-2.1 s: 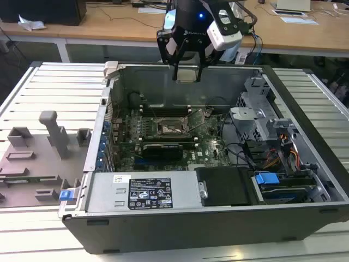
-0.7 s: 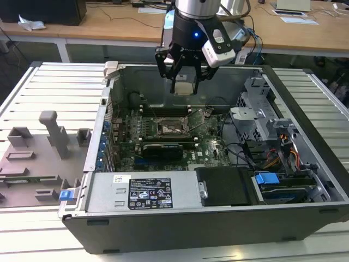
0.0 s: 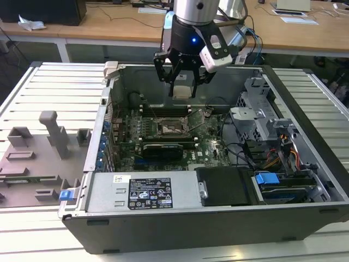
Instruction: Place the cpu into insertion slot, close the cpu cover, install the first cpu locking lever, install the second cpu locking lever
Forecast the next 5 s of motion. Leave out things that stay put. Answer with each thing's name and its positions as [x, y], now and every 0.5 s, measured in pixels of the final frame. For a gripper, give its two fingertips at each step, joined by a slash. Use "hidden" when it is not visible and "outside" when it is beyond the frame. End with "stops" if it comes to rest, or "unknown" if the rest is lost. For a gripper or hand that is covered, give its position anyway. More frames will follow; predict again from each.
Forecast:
silver square CPU: [182, 92] [181, 96] [180, 98] [179, 101] [177, 102] [177, 104] [176, 106] [176, 108] stops
gripper: [191, 97]/[172, 97] [190, 100]/[171, 100] [189, 103]/[171, 102] [188, 105]/[170, 104] [186, 107]/[169, 106] [185, 109]/[168, 109] [184, 111]/[167, 111] stops

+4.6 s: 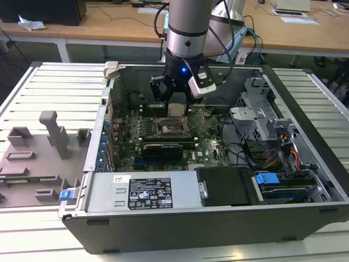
gripper: [185, 113]/[168, 112] [185, 114]/[168, 112] [185, 115]/[169, 111] [185, 115]/[169, 111] [186, 116]/[170, 111] [186, 116]/[171, 110] [186, 117]/[171, 110] [186, 117]/[172, 109] [185, 118]/[173, 109] stops

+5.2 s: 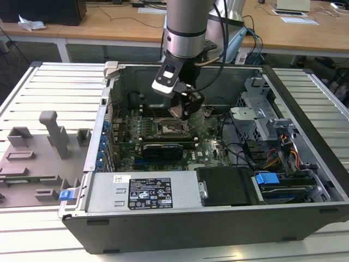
gripper: [185, 119]/[175, 109] [184, 120]/[176, 109] [184, 120]/[177, 109] [184, 120]/[178, 109] [183, 121]/[178, 109] [183, 121]/[179, 109] [182, 121]/[180, 109] [182, 122]/[181, 110] stops

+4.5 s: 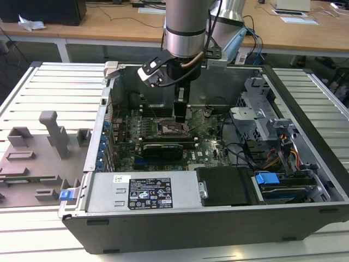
silver square CPU: [182, 114] [182, 114] [182, 114] [182, 114] [181, 114] [180, 114] [180, 114] [178, 114] [175, 114] [173, 115] [173, 116]
gripper: [181, 122]/[182, 110] [180, 122]/[183, 111] [180, 122]/[183, 111] [180, 122]/[182, 110] [182, 122]/[181, 110] [182, 122]/[181, 110] [180, 122]/[179, 110] [177, 122]/[176, 110] [175, 123]/[174, 111] [173, 123]/[172, 111] [172, 126]/[172, 114]

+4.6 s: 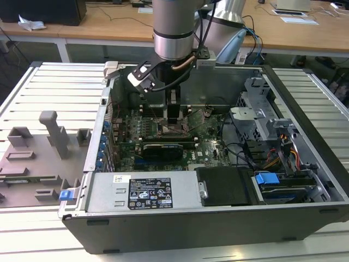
silver square CPU: [173, 115] [173, 117] [173, 119] [172, 121] [172, 123] [172, 125] stops
gripper: [172, 124]/[172, 112] [172, 126]/[171, 114] [172, 126]/[171, 114] [172, 129]/[171, 117] [172, 132]/[171, 120] [172, 134]/[171, 123] [171, 134]/[170, 123] [171, 134]/[170, 123] [171, 135]/[170, 123] [171, 135]/[170, 122] [171, 133]/[170, 120]

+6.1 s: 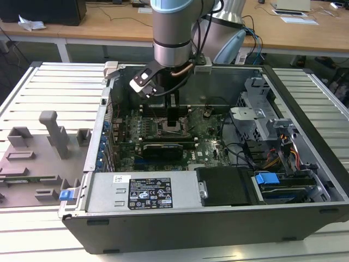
gripper: [172, 127]/[171, 113] [172, 119]/[171, 110] [173, 104]/[173, 104] [173, 100]/[173, 100] [173, 100]/[173, 100] [177, 100]/[177, 100] [189, 100]/[189, 100] [199, 100]/[199, 100] [206, 100]/[206, 100] [211, 100]/[211, 100] [215, 100]/[215, 100]

